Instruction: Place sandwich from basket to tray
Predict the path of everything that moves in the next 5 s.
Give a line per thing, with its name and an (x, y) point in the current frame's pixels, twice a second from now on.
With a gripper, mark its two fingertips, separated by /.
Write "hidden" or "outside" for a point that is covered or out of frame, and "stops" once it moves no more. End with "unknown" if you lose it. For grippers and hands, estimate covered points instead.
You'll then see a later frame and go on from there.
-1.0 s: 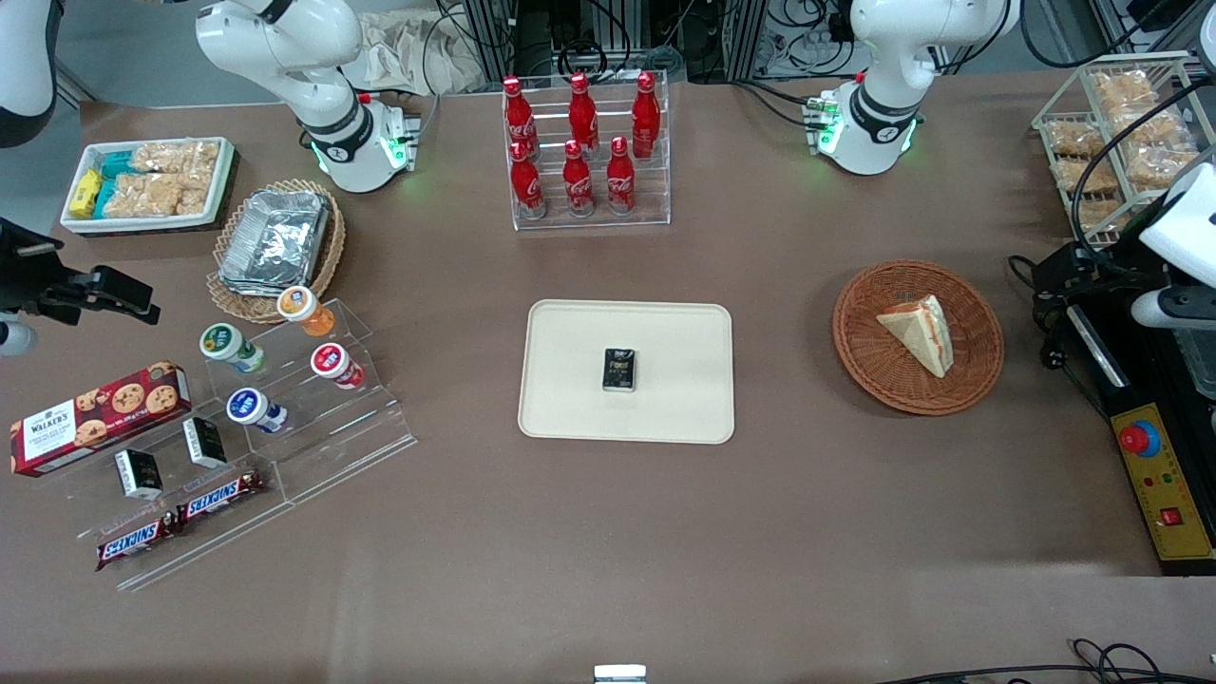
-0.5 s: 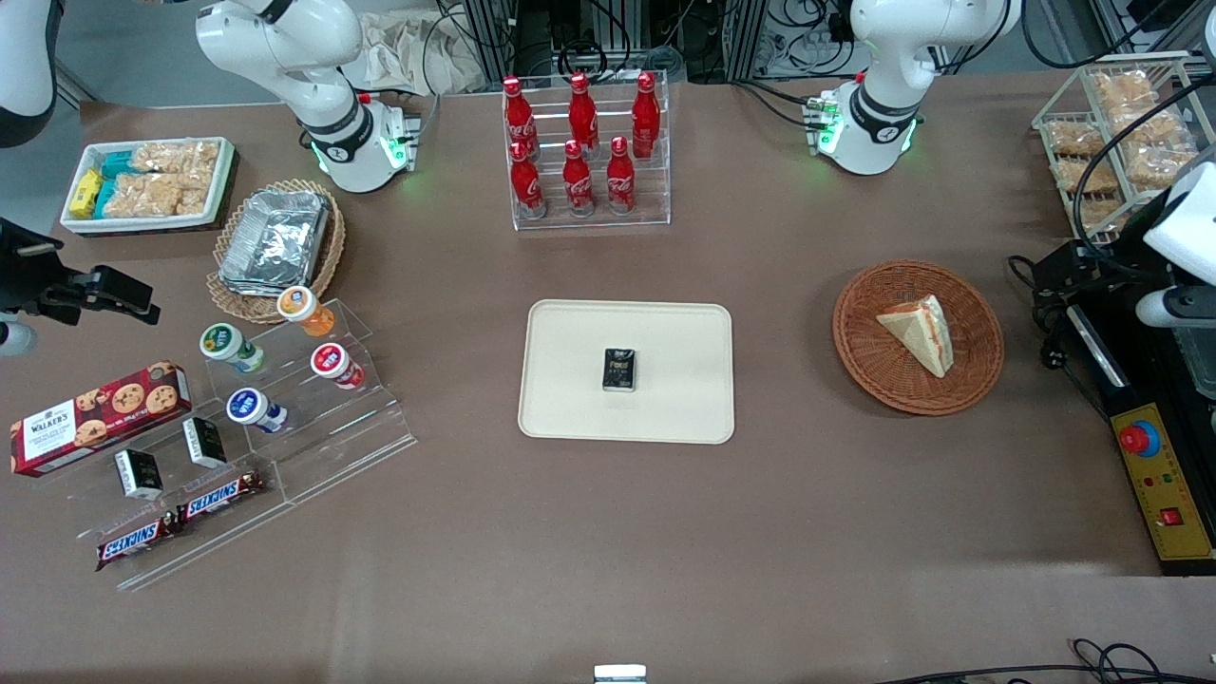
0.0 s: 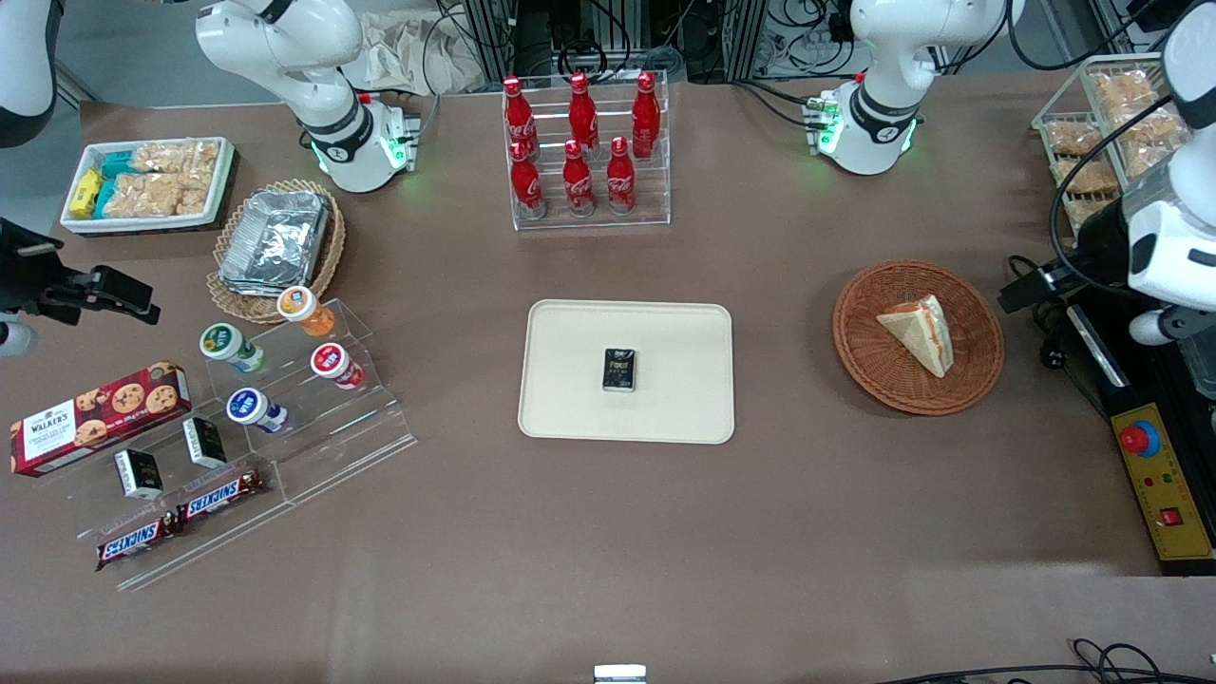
triangular wrapped sandwich: (920, 332) (920, 332) (920, 332) (920, 332) (920, 332) (920, 332) (918, 336) (936, 340) (966, 335) (975, 310) (836, 304)
gripper: (1006, 308)/(1069, 279) (955, 320)/(1001, 285) (923, 329)/(961, 294) (915, 328)/(951, 295) (910, 335)/(944, 304) (902, 336)/(935, 305) (904, 334)/(921, 318) (916, 334)/(926, 326) (966, 321)/(979, 312) (958, 285)/(977, 279) (826, 263)/(844, 261)

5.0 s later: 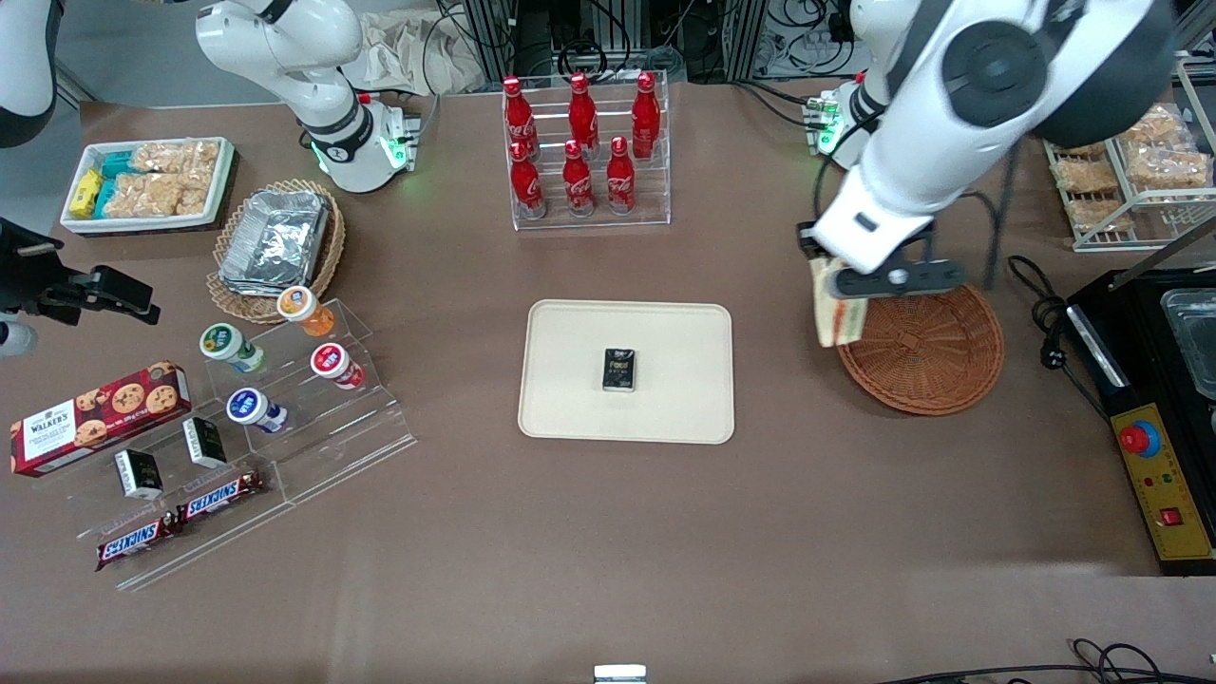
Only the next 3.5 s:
triangular wrapped sandwich: (836, 304) (714, 353) (703, 377) (694, 397) stops
gripper: (826, 263)/(844, 261) (714, 311)/(730, 312) (689, 357)/(703, 358) (688, 375)/(702, 376) (693, 378)/(705, 379) (680, 377)/(723, 381) (689, 387)/(744, 389) (776, 384)/(842, 368)

